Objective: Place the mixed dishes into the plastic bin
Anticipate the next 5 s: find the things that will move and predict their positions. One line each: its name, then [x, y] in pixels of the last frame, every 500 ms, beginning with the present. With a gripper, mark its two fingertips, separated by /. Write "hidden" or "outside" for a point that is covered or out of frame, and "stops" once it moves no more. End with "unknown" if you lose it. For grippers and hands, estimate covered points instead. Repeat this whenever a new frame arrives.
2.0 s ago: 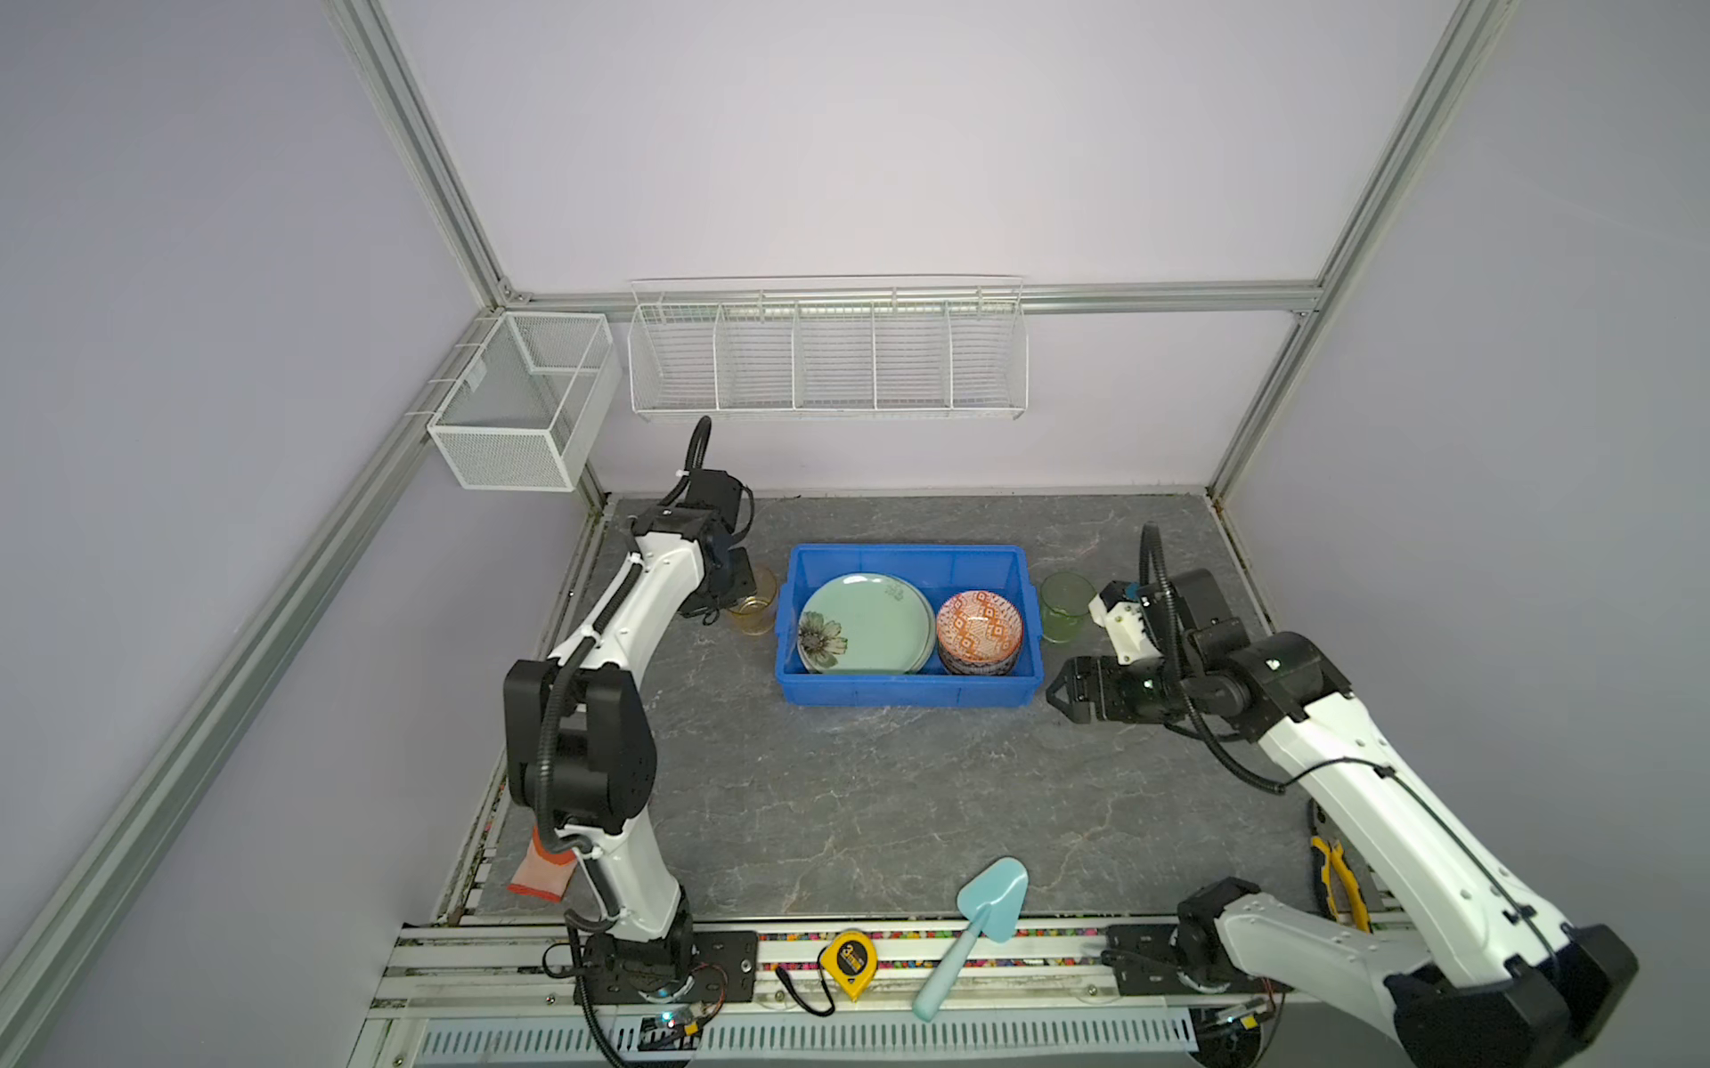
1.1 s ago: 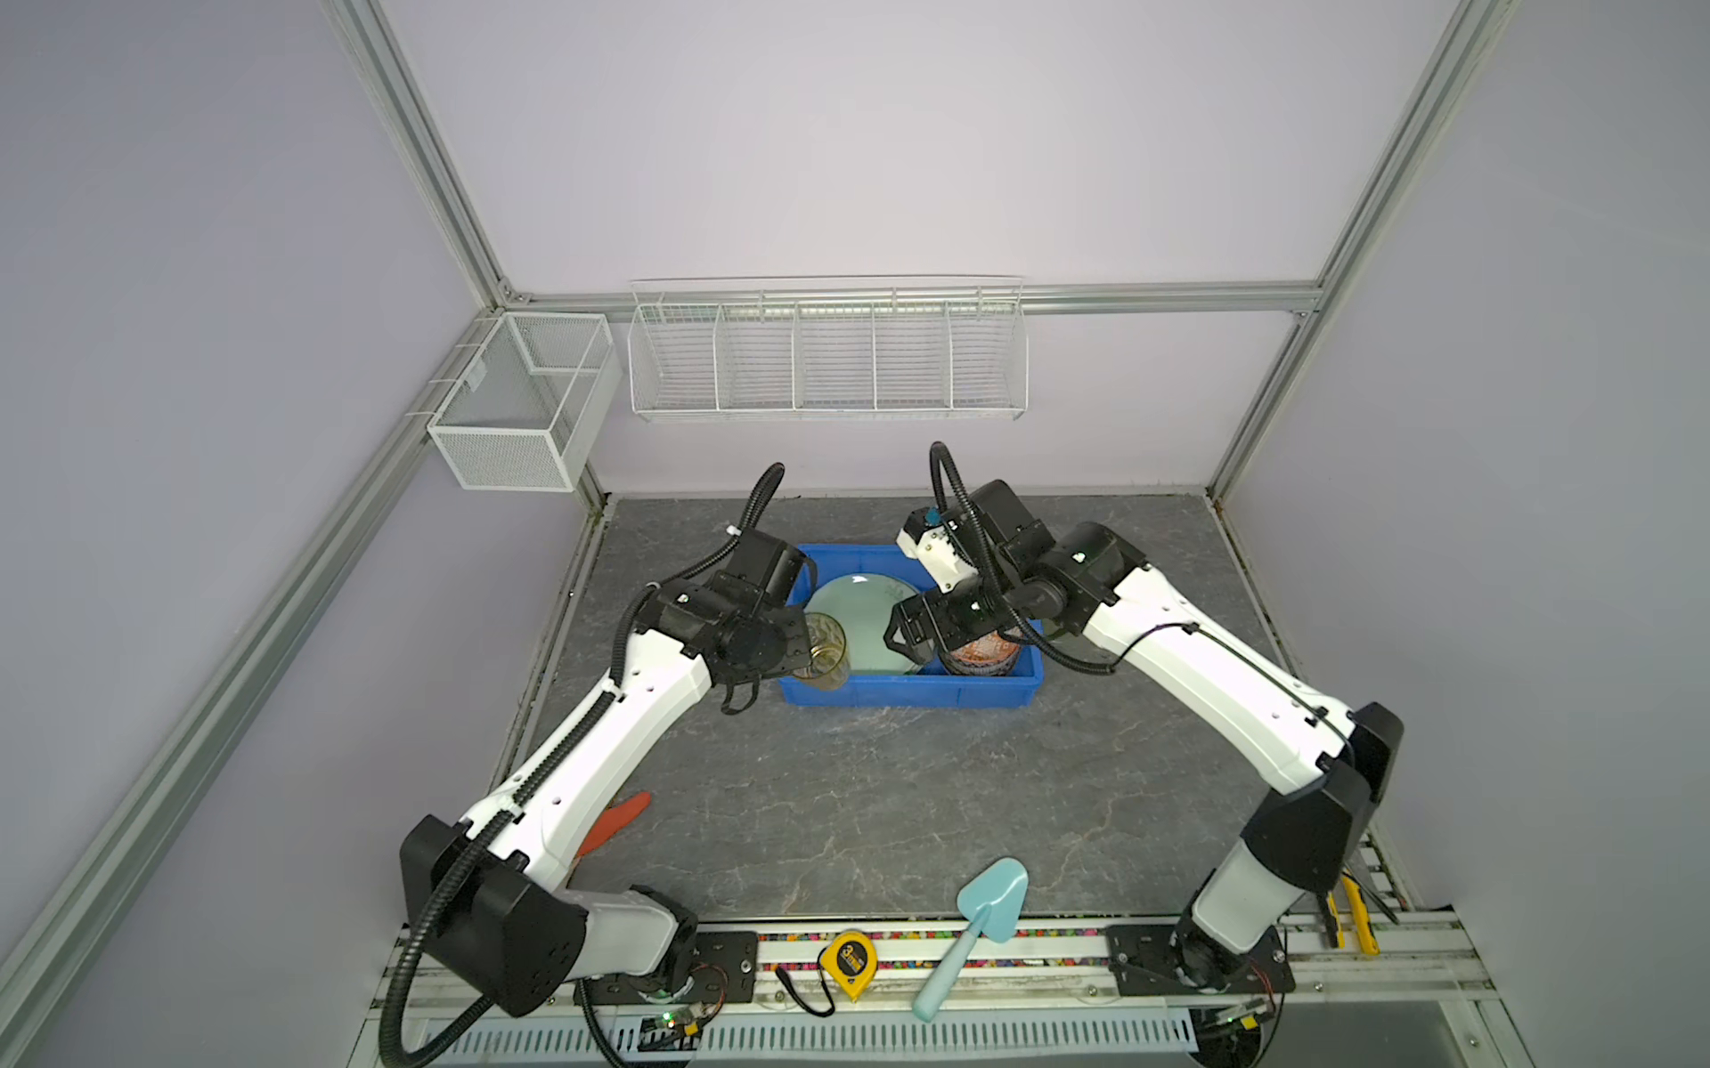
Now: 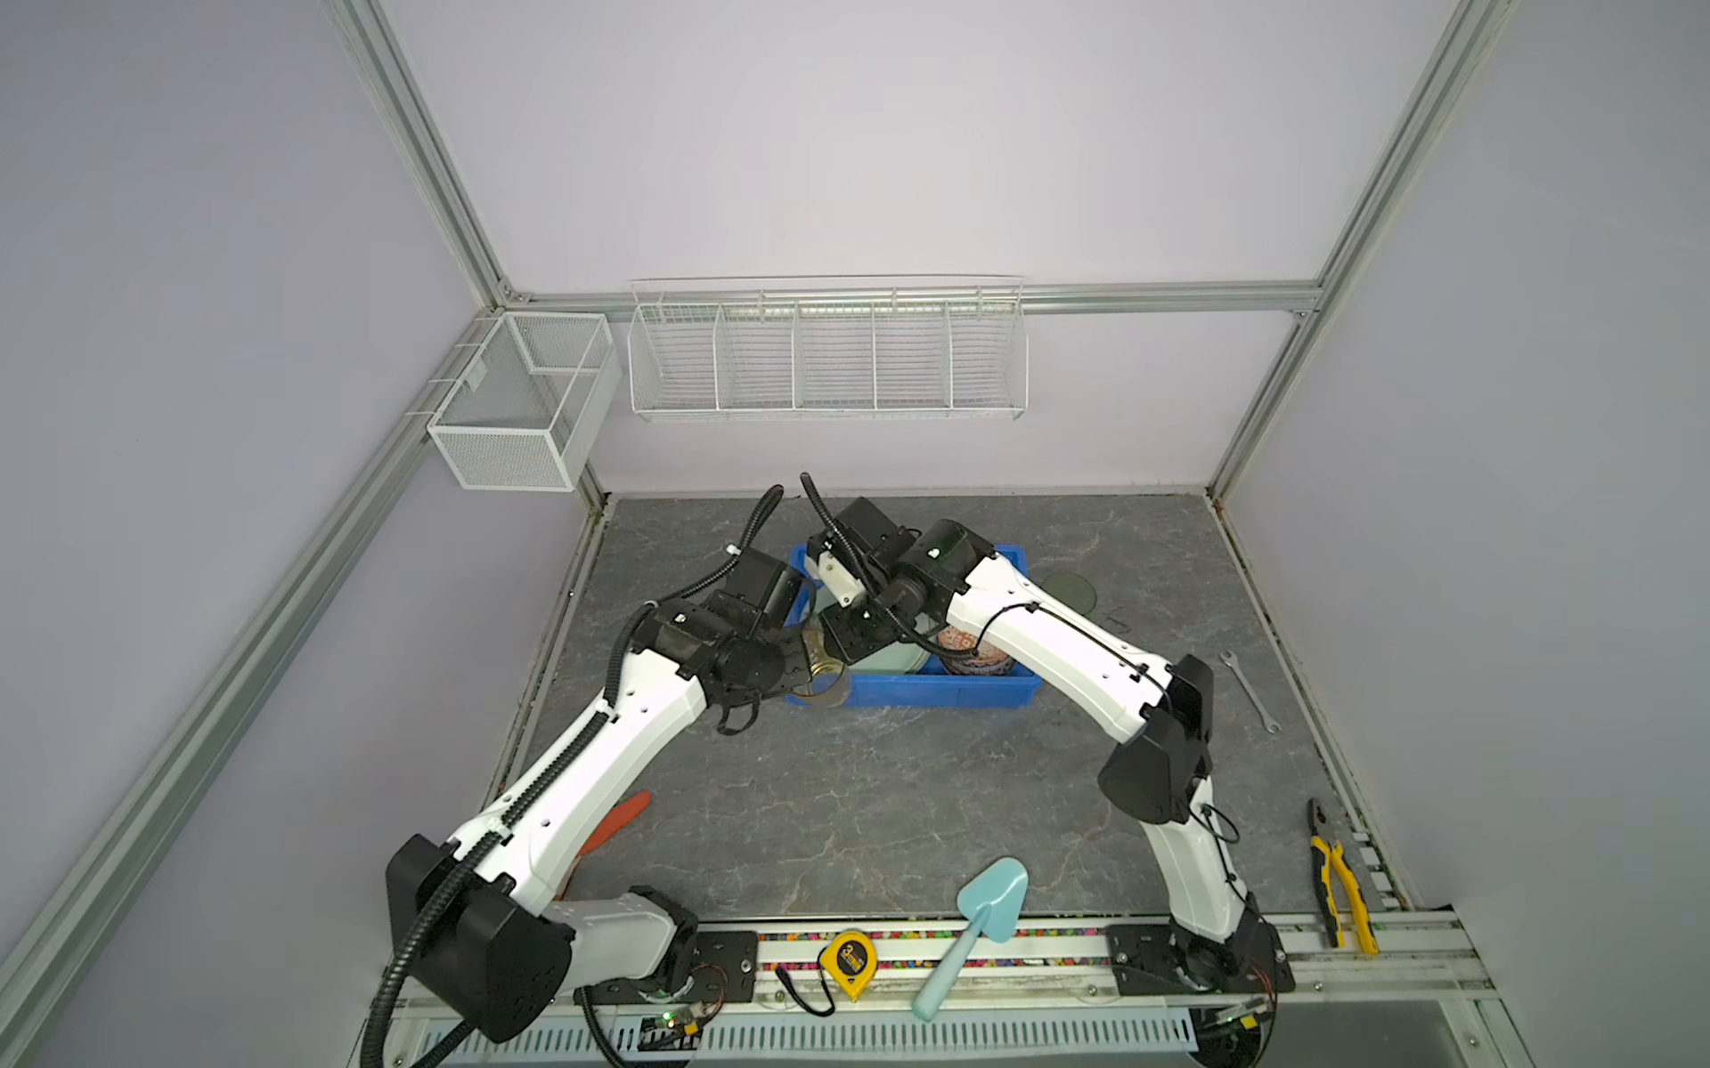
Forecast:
amber transparent cup: [815, 670] [815, 673] [815, 673] [821, 673] [850, 649] [912, 579] [953, 549] [971, 558] [975, 571] stops
robot's left gripper: [781, 674]/[785, 673] [786, 673]/[790, 672] [785, 672]/[792, 670] [775, 660]/[799, 652] [695, 638]/[769, 606] [734, 628]/[802, 600] [772, 602]/[835, 578] [787, 596]/[849, 577] [778, 635]/[841, 617] [764, 664]/[828, 642] [741, 706]/[806, 678]
robot's right gripper: [830, 648]/[848, 638] [838, 649]/[841, 648] [839, 649]/[842, 647] [843, 651]/[845, 650] [880, 625]/[881, 624] [947, 561]/[949, 560] [989, 532]/[991, 532] [999, 541]/[1000, 542] [1000, 560]/[1001, 560] [998, 573]/[1004, 573] [996, 581]/[1011, 580]

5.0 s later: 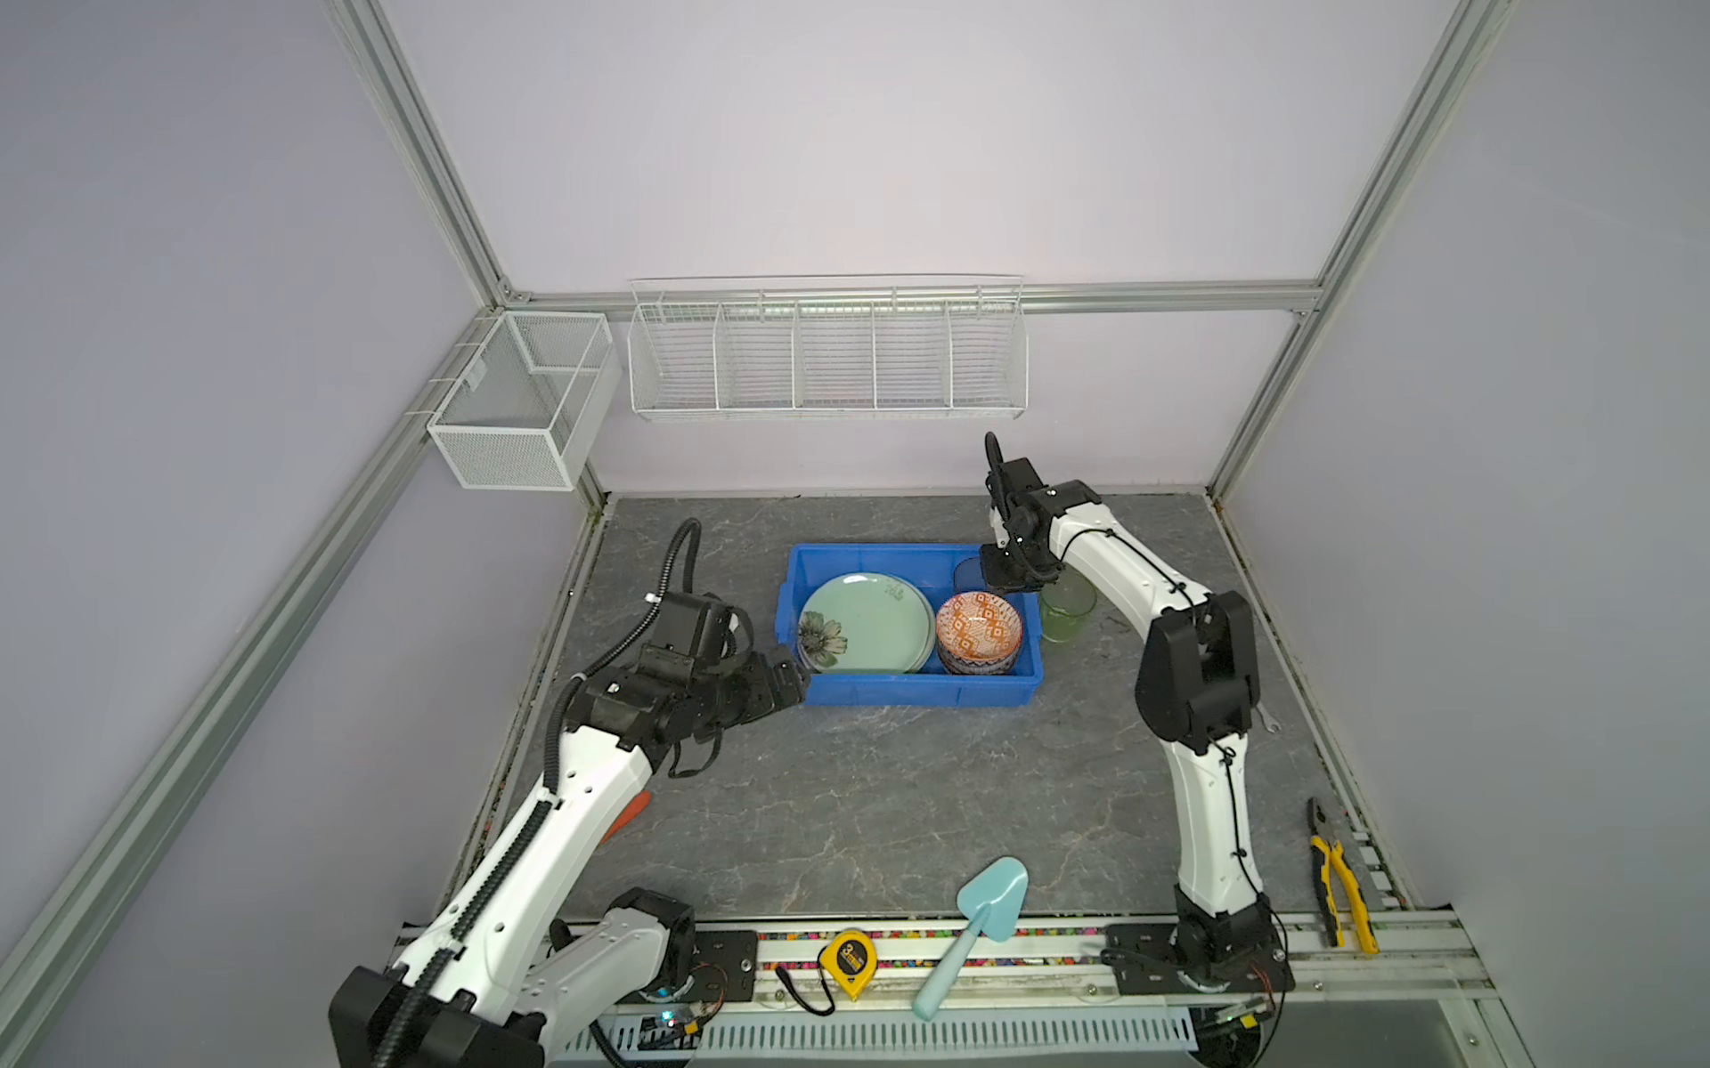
green transparent cup: [1066, 606] [1066, 606] [1066, 606] [1066, 606] [1066, 606] [1066, 606] [1066, 605] [1071, 595] [1076, 566] [1015, 537] [998, 553]
robot's left gripper: [741, 706]/[806, 678] [715, 726]/[783, 693] [746, 709]/[813, 680] [824, 667]/[888, 650] [847, 658]/[910, 645] [846, 665]/[908, 650] [833, 675]/[897, 659] [821, 677]/[885, 661] [789, 696]/[856, 677] [762, 708]/[830, 683] [746, 724]/[815, 693]
robot's right gripper: [996, 581]/[1011, 580] [1000, 548]/[1034, 545] [1034, 544]/[1094, 544] [1072, 581]/[1130, 590] [1087, 591]/[1139, 605] [1082, 598]/[1116, 608] [1086, 595]/[1099, 598] [1096, 597]/[1098, 598] [1113, 553]/[1115, 554] [1038, 527]/[1040, 527] [1014, 547]/[1016, 547]

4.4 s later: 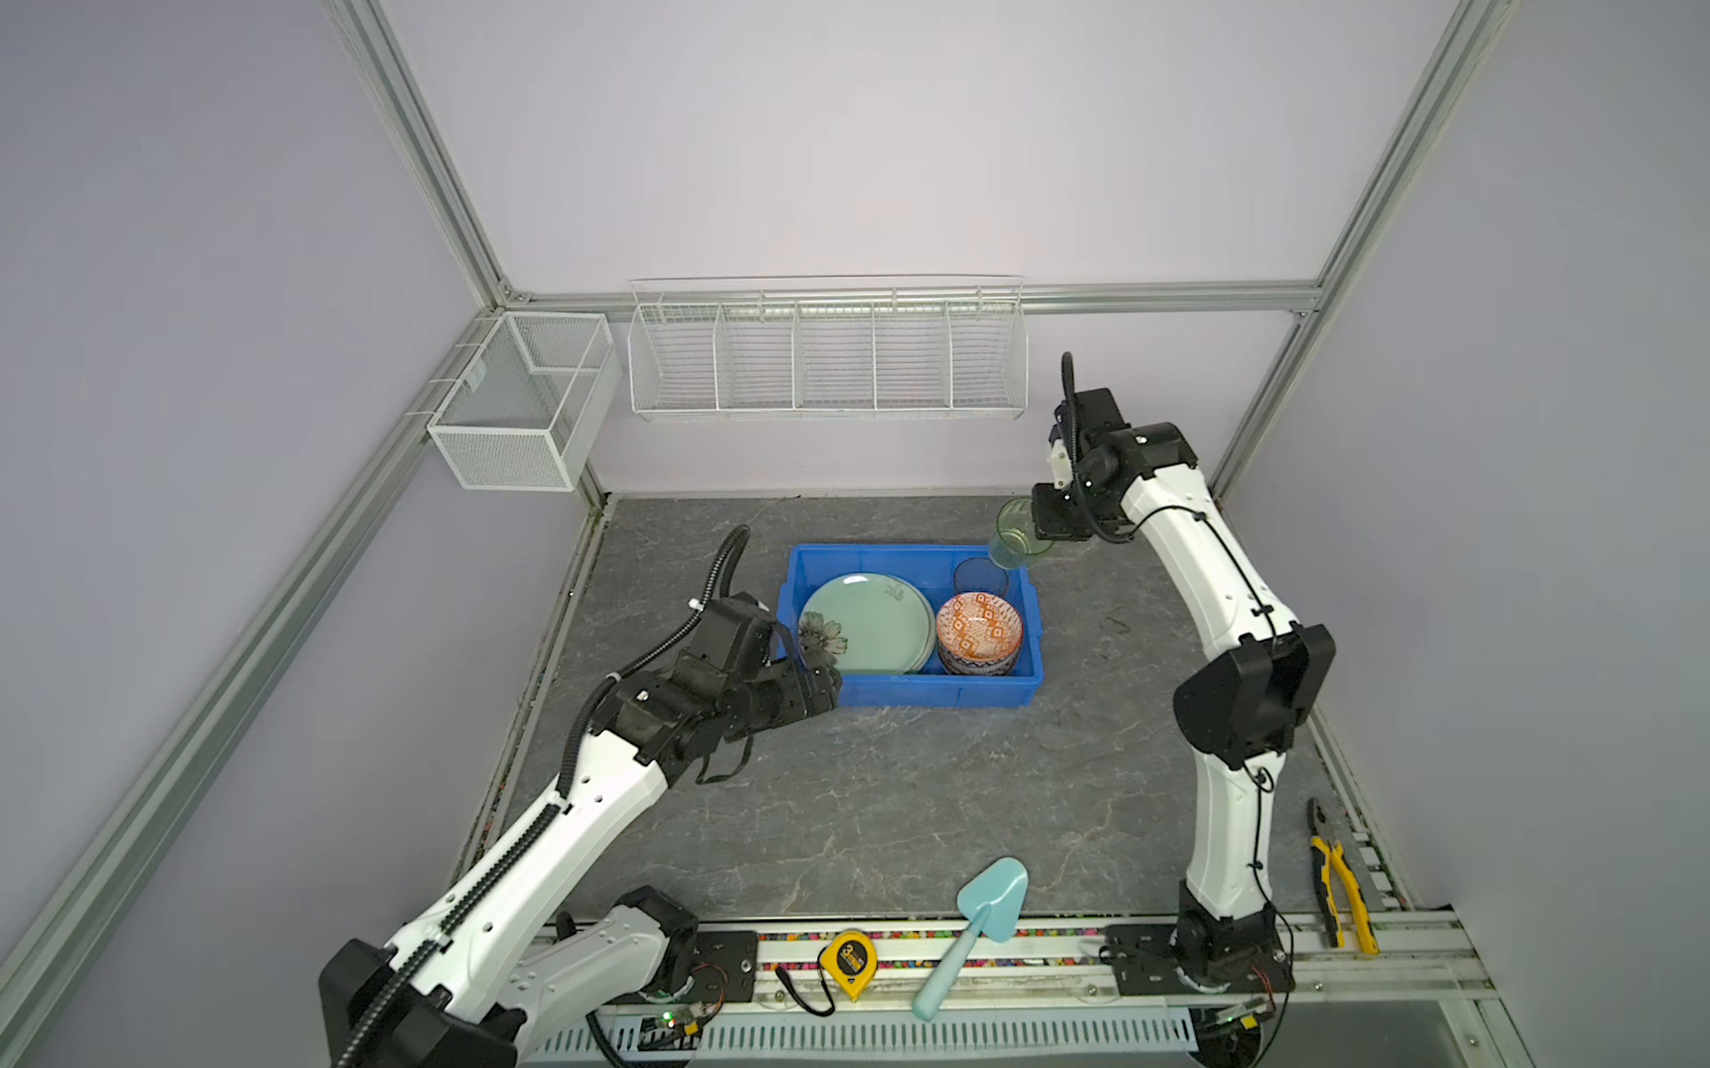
green transparent cup: [1018, 534] [1001, 550] [985, 565] stops
robot's left gripper: [769, 703]/[837, 680] [748, 723]/[816, 693] [740, 732]/[808, 700] [742, 728]/[812, 701] [726, 683]/[798, 665] [663, 634]/[740, 618] [627, 652]/[699, 631] [634, 637]/[703, 619] [640, 632]/[707, 617] stops
robot's right gripper: [1051, 525]/[1053, 525] [1014, 547]/[1017, 547] [1008, 559]/[1010, 559] [995, 556]/[1022, 553] [1042, 547]/[1103, 540] [1105, 607]/[1170, 608] [1110, 625]/[1173, 625] [1125, 633]/[1183, 636] [1136, 630]/[1191, 635] [1111, 624]/[1165, 625] [1115, 627]/[1170, 628]

